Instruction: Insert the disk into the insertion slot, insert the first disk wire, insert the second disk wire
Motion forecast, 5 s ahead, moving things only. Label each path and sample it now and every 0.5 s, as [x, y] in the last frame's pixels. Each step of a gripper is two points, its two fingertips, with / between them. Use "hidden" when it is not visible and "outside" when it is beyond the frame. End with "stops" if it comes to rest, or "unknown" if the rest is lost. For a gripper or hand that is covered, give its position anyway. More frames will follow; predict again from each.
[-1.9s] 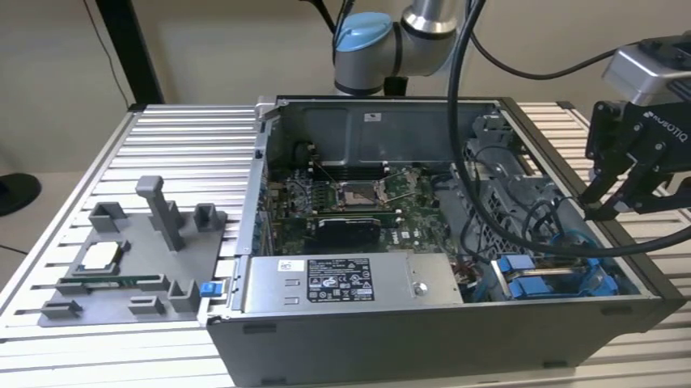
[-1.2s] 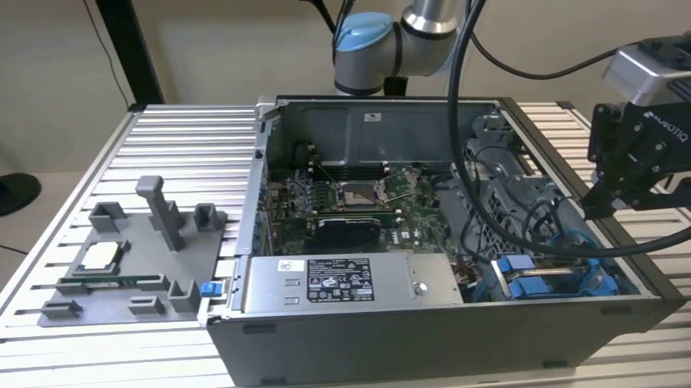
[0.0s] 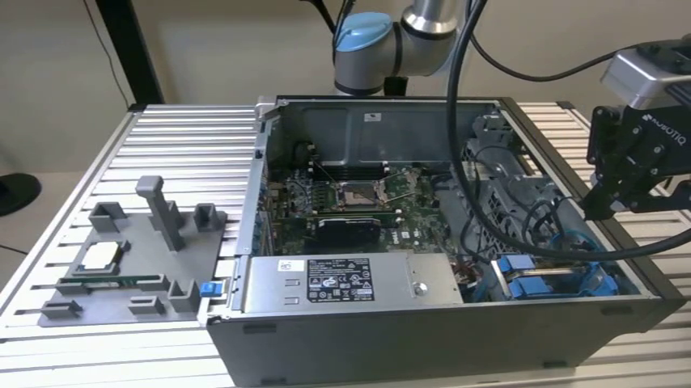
black disk wire with connector: [563, 206] [563, 206] [563, 206] [563, 206] [560, 204] [558, 203] [554, 200] [551, 199] [548, 197] stops
gripper: [576, 174]/[627, 236] [576, 174]/[627, 236] [592, 210]/[592, 210] [592, 210]/[592, 210] [590, 209]/[590, 209] [586, 207]/[586, 207] [583, 204]/[583, 204] [579, 203]/[579, 203] [576, 202]/[576, 202] [572, 202]/[572, 202] [569, 203]/[569, 203]

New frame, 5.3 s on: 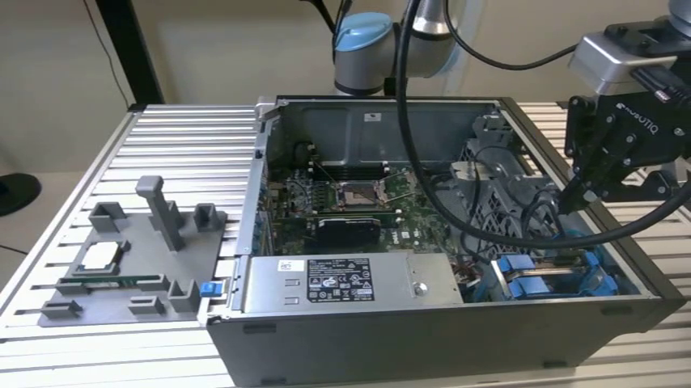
black disk wire with connector: [543, 197] [543, 197] [542, 198] [538, 199] [535, 202] [533, 207] [532, 213] [530, 219] [529, 222] stops
gripper: [568, 203]/[568, 203] [568, 204]/[568, 204] [568, 204]/[568, 204] [566, 205]/[566, 205] [553, 206]/[553, 206] [550, 213]/[550, 213] [552, 221]/[552, 221] [554, 230]/[554, 230] [553, 236]/[553, 236] [552, 238]/[552, 238] [550, 241]/[550, 241]

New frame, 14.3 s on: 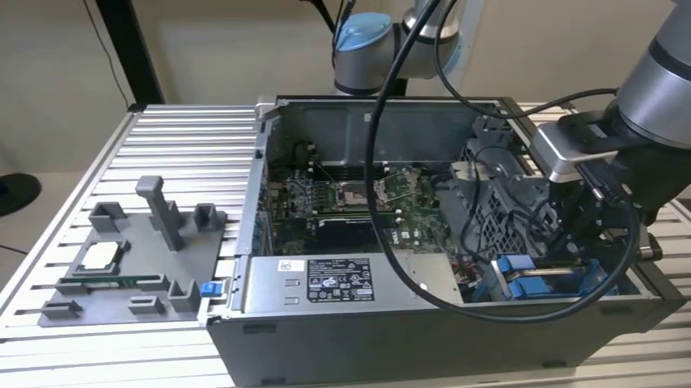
gripper: [556, 248]/[556, 248] [555, 247]/[555, 247] [555, 248]/[555, 248] [557, 244]/[557, 244] [558, 245]/[558, 245] [557, 247]/[557, 247] [556, 250]/[556, 250] [557, 249]/[557, 249] [556, 249]/[556, 249] [555, 250]/[555, 250] [548, 237]/[566, 264]

